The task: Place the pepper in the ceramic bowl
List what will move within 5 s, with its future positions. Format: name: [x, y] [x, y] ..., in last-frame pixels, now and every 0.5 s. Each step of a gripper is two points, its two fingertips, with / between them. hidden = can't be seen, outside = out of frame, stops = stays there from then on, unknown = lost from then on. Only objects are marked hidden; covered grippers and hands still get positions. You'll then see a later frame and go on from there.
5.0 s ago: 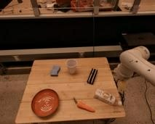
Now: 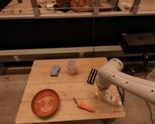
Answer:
robot's right gripper: [100, 97]/[96, 79] [97, 98]/[93, 80] [95, 99]/[91, 81] [93, 100]/[89, 82] [91, 101]/[87, 83] [88, 102]/[85, 84] [86, 103]/[83, 85] [84, 104]/[81, 86] [82, 105]/[79, 87] [82, 105]/[79, 88] [81, 106]/[79, 88]

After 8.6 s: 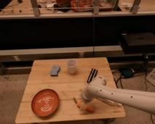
orange carrot-shaped pepper: [84, 107] [84, 107] [84, 107] [84, 107] [84, 107] [82, 105] [79, 103] [75, 101] [70, 98] [66, 97] [63, 96]
robot's right gripper: [81, 108]/[80, 91] [81, 108]/[80, 91] [81, 108]/[80, 90] [81, 108]/[81, 91] [82, 109]/[81, 93] [81, 105]/[81, 99] [79, 101]/[79, 100] [71, 99]/[71, 97] [65, 96]/[65, 94] [62, 95]/[62, 94] [60, 94]/[60, 93]

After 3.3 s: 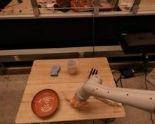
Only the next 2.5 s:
orange carrot-shaped pepper: [77, 102] [72, 99] [68, 97] [65, 96] [61, 95] [59, 95]
robot's right gripper: [75, 100]/[74, 99] [66, 98]/[65, 93] [65, 96]/[65, 95] [61, 94]/[61, 93] [57, 94]/[57, 93] [56, 94]/[56, 93]

